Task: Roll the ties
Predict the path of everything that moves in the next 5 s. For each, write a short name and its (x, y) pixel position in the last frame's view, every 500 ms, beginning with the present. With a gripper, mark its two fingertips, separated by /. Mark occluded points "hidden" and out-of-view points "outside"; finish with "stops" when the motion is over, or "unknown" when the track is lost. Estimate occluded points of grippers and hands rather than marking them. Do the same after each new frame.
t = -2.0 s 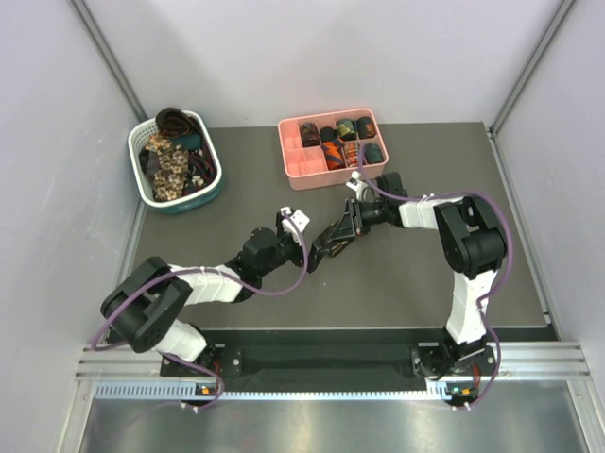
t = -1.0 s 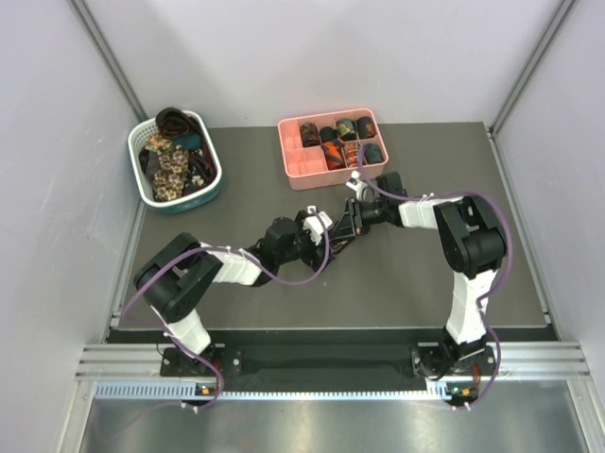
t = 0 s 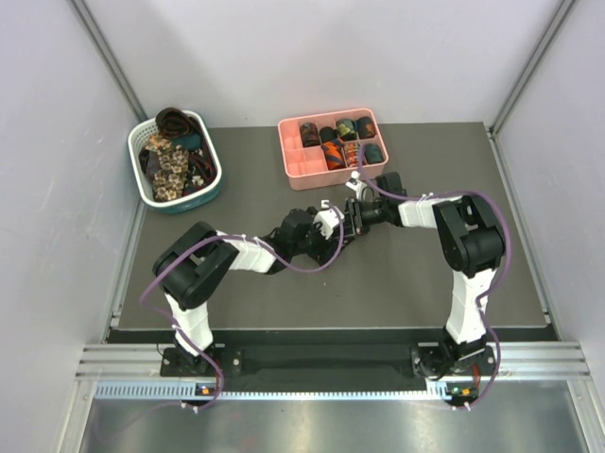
robot's left gripper: (321, 232)/(339, 253) (322, 233)/(341, 254) (322, 231)/(340, 253) (322, 230)/(341, 252) (327, 219)/(347, 241) (326, 228)/(344, 250) (328, 233)/(344, 251) stops

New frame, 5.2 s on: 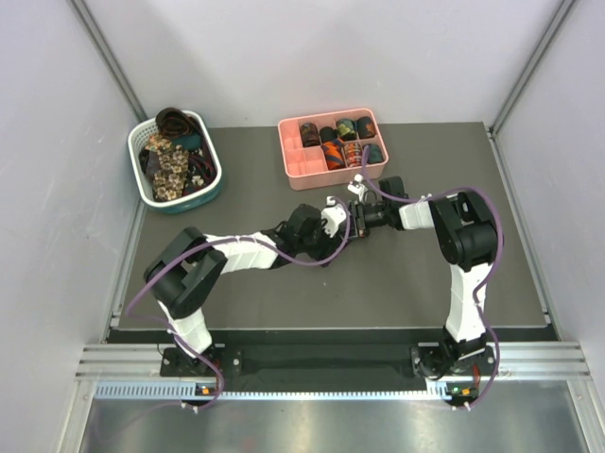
robot's right gripper: (331, 241)/(333, 241) (330, 241)/(331, 242) (328, 242)/(330, 243) (328, 242)/(329, 243) (328, 242)/(329, 242) (328, 242)/(329, 242) (327, 240)/(330, 242) (337, 229)/(343, 232) (367, 237)/(375, 239) (339, 261)/(351, 252) (306, 278)/(317, 260)

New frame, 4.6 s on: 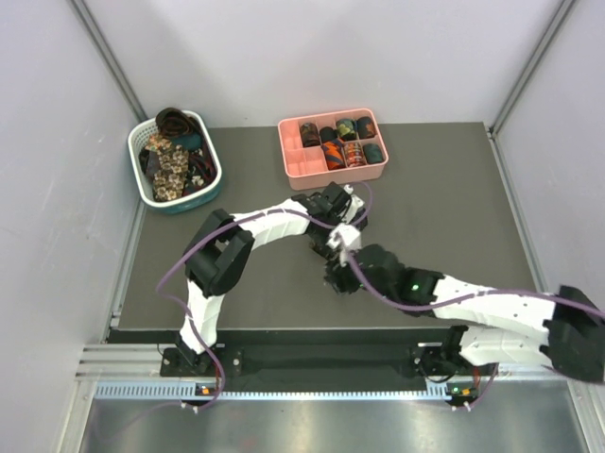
robot's left gripper: (323, 244)/(334, 253) (322, 245)/(333, 254) (323, 245)/(333, 254) (322, 245)/(333, 254) (322, 246)/(333, 254) (323, 245)/(334, 254) (324, 240)/(344, 258) (317, 194)/(343, 206) (277, 184)/(305, 185) (249, 190)/(276, 181) (259, 209)/(283, 203)
robot's right gripper: (325, 274)/(338, 261) (306, 273)/(317, 254) (312, 259)/(318, 239) (320, 256)/(326, 239) (325, 249)/(327, 239) (324, 249)/(328, 240) (326, 250)/(330, 242) (326, 251)/(330, 243) (323, 253)/(328, 245) (320, 254)/(325, 247) (320, 247)/(325, 243)

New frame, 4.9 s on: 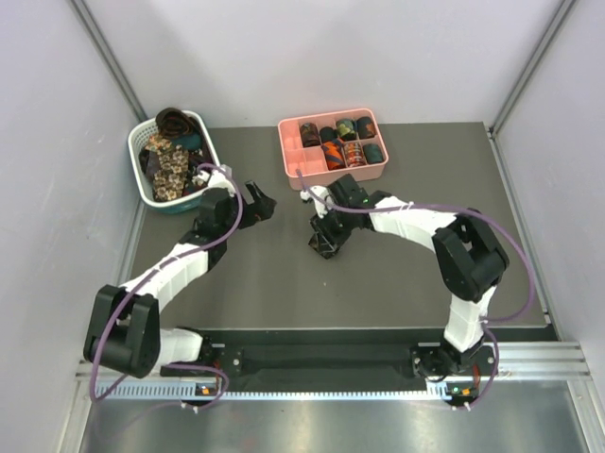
dark floral tie: (330, 238) (333, 237) (336, 236) (337, 235) (340, 234) (340, 234) (340, 234) (340, 234) (340, 234) (343, 230) (353, 217)
robot's left gripper: (249, 210)/(274, 201) (287, 222)/(312, 227) (310, 226)/(332, 245) (320, 228)/(338, 249) (324, 234)/(337, 249) (326, 235)/(338, 250) (326, 235)/(338, 249) (326, 234)/(338, 249) (325, 234)/(338, 250) (306, 213)/(330, 230) (257, 174)/(285, 165)
robot's right gripper: (320, 250)/(325, 244) (323, 243)/(326, 241) (327, 239)/(329, 239) (327, 239)/(330, 239) (328, 239)/(333, 239) (328, 241)/(334, 240) (326, 243)/(334, 241) (325, 245)/(333, 241) (327, 244)/(332, 242) (328, 242)/(333, 240) (351, 203)/(355, 203)

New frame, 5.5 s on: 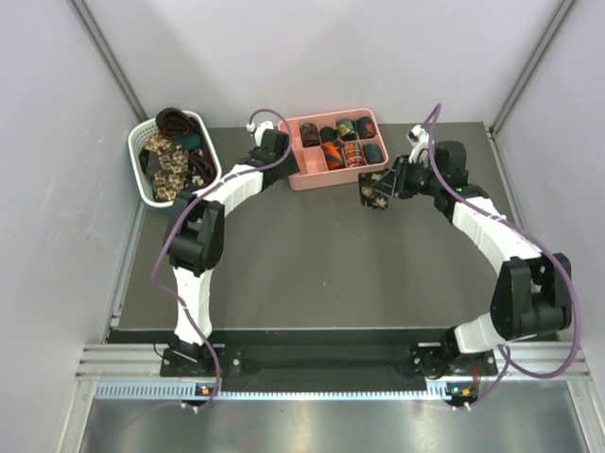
dark floral tie: (374, 191) (381, 192) (384, 201) (375, 212) (360, 216) (350, 218) (340, 223) stops
pink divided tray: (333, 147) (331, 155) (335, 182) (357, 205) stops
robot's left gripper: (272, 174)/(291, 167) (284, 176)/(284, 176) (285, 205)/(286, 205) (302, 229)/(305, 229) (291, 239)/(314, 233) (286, 234)/(310, 227) stops
robot's right gripper: (373, 186)/(377, 186) (386, 187)/(390, 187) (391, 197)/(395, 197) (372, 209)/(377, 208) (358, 210)/(363, 209) (342, 210)/(347, 209) (332, 219)/(337, 218) (331, 230)/(336, 229) (327, 229)/(340, 227) stops

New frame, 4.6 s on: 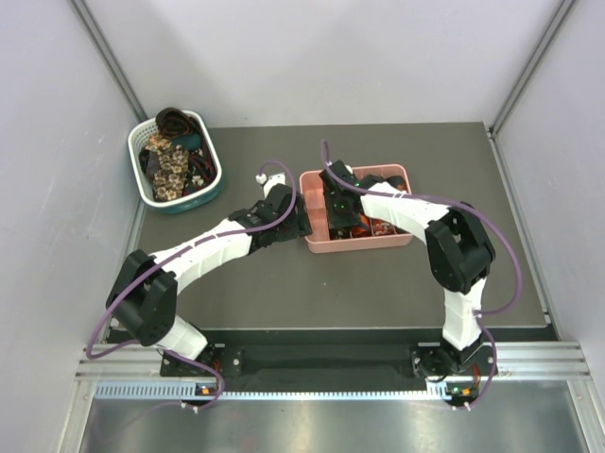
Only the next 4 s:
dark floral tie: (338, 226) (338, 226) (338, 226) (339, 225) (339, 224) (339, 224) (336, 206) stops
pink divided tray: (358, 208) (358, 208) (358, 208) (359, 208) (360, 208) (360, 208) (355, 191) stops
robot's left gripper: (285, 233)/(309, 228) (286, 233)/(309, 228) (286, 233)/(310, 228) (286, 233)/(310, 229) (281, 240)/(310, 240) (275, 245)/(303, 248) (272, 245)/(301, 251) (264, 256)/(292, 264) (265, 255)/(292, 263)
robot's right gripper: (333, 227)/(340, 226) (326, 228)/(344, 225) (326, 226)/(346, 223) (326, 212)/(347, 209) (351, 227)/(371, 223) (353, 256)/(371, 253) (346, 224)/(376, 218) (373, 247)/(403, 239) (375, 243)/(407, 236)

